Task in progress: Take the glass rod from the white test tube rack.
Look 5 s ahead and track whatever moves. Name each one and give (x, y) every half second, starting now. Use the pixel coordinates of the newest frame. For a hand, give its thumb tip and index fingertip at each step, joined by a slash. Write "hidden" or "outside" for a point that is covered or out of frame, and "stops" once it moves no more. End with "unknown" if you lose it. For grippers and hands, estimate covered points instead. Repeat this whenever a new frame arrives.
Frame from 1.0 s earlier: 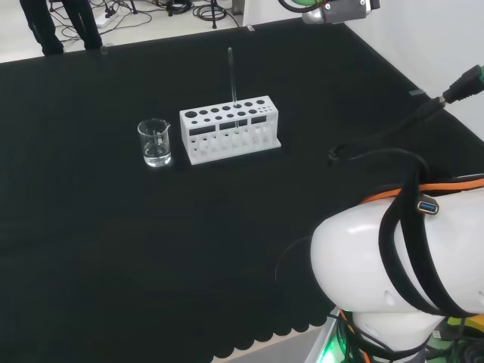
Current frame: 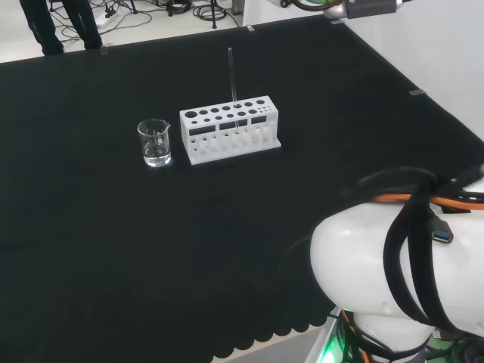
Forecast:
robot hand: outside outside outside outside outside outside outside outside (207, 21)/(214, 3) (206, 31)/(213, 7) (209, 38)/(214, 12)

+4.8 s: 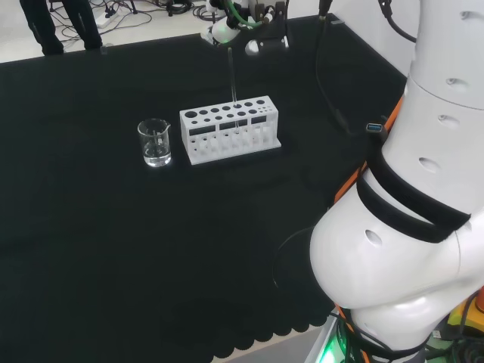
clear glass rod: (234, 92) (234, 92) (234, 92) (234, 92) (234, 92) (234, 92) (234, 92) (233, 92) (232, 85) (233, 70) (236, 61)
robot hand: (206, 36)/(211, 9) (213, 41)/(219, 17) (219, 48)/(225, 25) (219, 53)/(226, 31) (217, 57)/(224, 36) (219, 61)/(224, 44) (222, 66)/(225, 52) (227, 64)/(224, 60) (229, 55)/(222, 55) (229, 41)/(222, 40) (232, 36)/(225, 35)

